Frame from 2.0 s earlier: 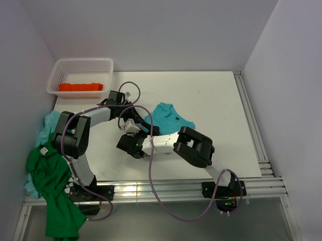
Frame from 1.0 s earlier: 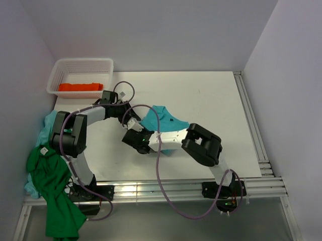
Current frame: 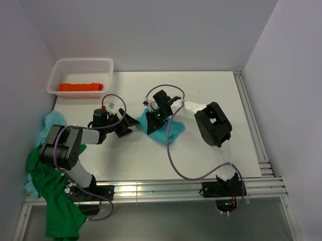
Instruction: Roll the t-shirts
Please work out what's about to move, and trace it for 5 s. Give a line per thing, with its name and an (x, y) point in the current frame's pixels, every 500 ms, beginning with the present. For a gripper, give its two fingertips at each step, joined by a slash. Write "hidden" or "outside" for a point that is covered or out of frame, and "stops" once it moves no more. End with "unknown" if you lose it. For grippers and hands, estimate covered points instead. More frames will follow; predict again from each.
robot's left gripper: (131, 130)/(139, 122) (136, 125)/(143, 119) (135, 124)/(141, 119) (133, 122)/(139, 118) (137, 122)/(142, 118) (143, 118)/(145, 117) (143, 118)/(146, 117) (143, 120)/(146, 119) (143, 120)/(145, 119) (145, 122)/(148, 121) (147, 123)/(149, 122)
robot's right gripper: (148, 134)/(149, 134) (147, 135)/(148, 134) (147, 133)/(148, 133) (147, 133)/(148, 133) (147, 132)/(148, 133) (147, 131)/(150, 132) (154, 133)/(161, 133) (163, 141)/(163, 141) (157, 142)/(163, 142) (150, 139)/(163, 133) (150, 145)/(160, 135)

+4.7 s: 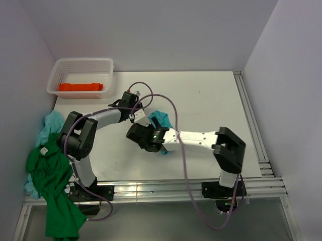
teal t-shirt: (160, 131) (162, 132) (163, 132) (164, 133) (166, 135) (164, 137) (164, 136) (165, 136) stops
robot's left gripper: (146, 122)/(148, 121) (147, 123)/(149, 122) (147, 123)/(149, 122) (148, 122)/(150, 122) (142, 125)/(153, 122) (141, 124)/(150, 120) (143, 125)/(152, 121) (151, 122)/(155, 121) (154, 122)/(154, 122) stops
robot's right gripper: (145, 139)/(158, 131) (147, 141)/(157, 132) (151, 138)/(158, 130) (160, 134)/(160, 134) (159, 139)/(161, 138) (156, 139)/(158, 139) (157, 138)/(158, 139) (157, 138)/(159, 139) (160, 134)/(166, 135) (160, 135)/(172, 131) (162, 142)/(172, 133)

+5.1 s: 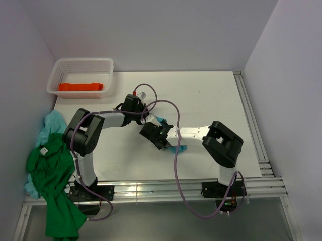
teal t-shirt: (168, 136) (167, 137) (167, 138) (167, 138) (166, 137) (164, 137) (161, 137) (159, 137) (158, 137) (155, 134) (146, 113)
robot's left gripper: (153, 122)/(154, 122) (150, 122)/(156, 121) (147, 123)/(155, 120) (151, 126)/(155, 124) (153, 125)/(153, 125) (149, 127)/(149, 127) (145, 129)/(145, 129) (143, 129)/(143, 129) (142, 130)/(143, 130) (141, 129)/(142, 129) (134, 111)/(134, 111)
robot's right gripper: (163, 141)/(172, 134) (167, 140)/(169, 138) (165, 140)/(167, 138) (164, 140)/(167, 138) (159, 141)/(172, 135) (174, 136)/(187, 141) (173, 138)/(182, 147) (172, 140)/(181, 149) (169, 140)/(175, 146) (168, 139)/(168, 139) (161, 118)/(162, 118)

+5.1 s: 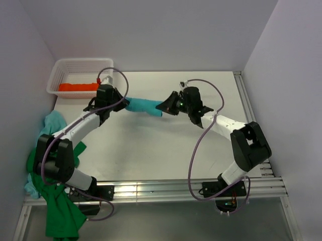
teal t-shirt: (143, 106) (121, 75) (111, 83) (129, 89) (150, 92) (133, 81) (128, 89) (129, 90) (129, 91) (130, 93) (131, 93)
white plastic basket: (81, 78) (81, 78) (83, 78) (103, 84) (129, 93) stops
rolled orange t-shirt: (81, 87) (81, 87) (83, 88) (101, 95) (125, 104) stops
robot's left gripper: (128, 102)/(128, 102) (105, 69)/(105, 69) (101, 86)/(101, 86) (125, 94)/(126, 94) (147, 100)/(147, 100) (117, 81)/(117, 80) (114, 86)/(115, 86) (113, 87)/(115, 85) (110, 88)/(117, 83) (109, 79)/(115, 75) (117, 92)/(121, 89)
robot's right gripper: (157, 108)/(157, 108) (134, 80)/(135, 80) (117, 82)/(117, 82) (133, 87)/(134, 87) (151, 85)/(152, 85) (140, 77)/(141, 77) (139, 87)/(140, 88) (141, 93)/(143, 94) (143, 86)/(148, 89) (140, 85)/(141, 85) (143, 94)/(143, 94)

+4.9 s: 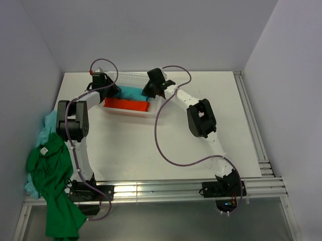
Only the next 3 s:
teal t-shirt: (131, 93) (130, 93) (130, 93) (130, 93) (130, 92) (130, 82) (130, 80)
white plastic basket: (131, 94) (131, 94) (131, 94) (131, 94) (131, 92) (133, 82) (134, 79)
rolled orange t-shirt: (127, 104) (127, 104) (127, 104) (127, 104) (128, 103) (131, 92) (131, 89)
robot's left gripper: (117, 92)/(120, 89) (116, 88)/(121, 84) (113, 84)/(123, 78) (118, 117)/(128, 112) (126, 120)/(133, 117) (134, 106)/(143, 102) (123, 120)/(135, 116)
robot's right gripper: (143, 94)/(143, 94) (145, 90)/(145, 90) (156, 83)/(160, 85) (169, 120)/(172, 121) (181, 117)/(184, 118) (182, 124)/(193, 125) (192, 124)/(205, 126)

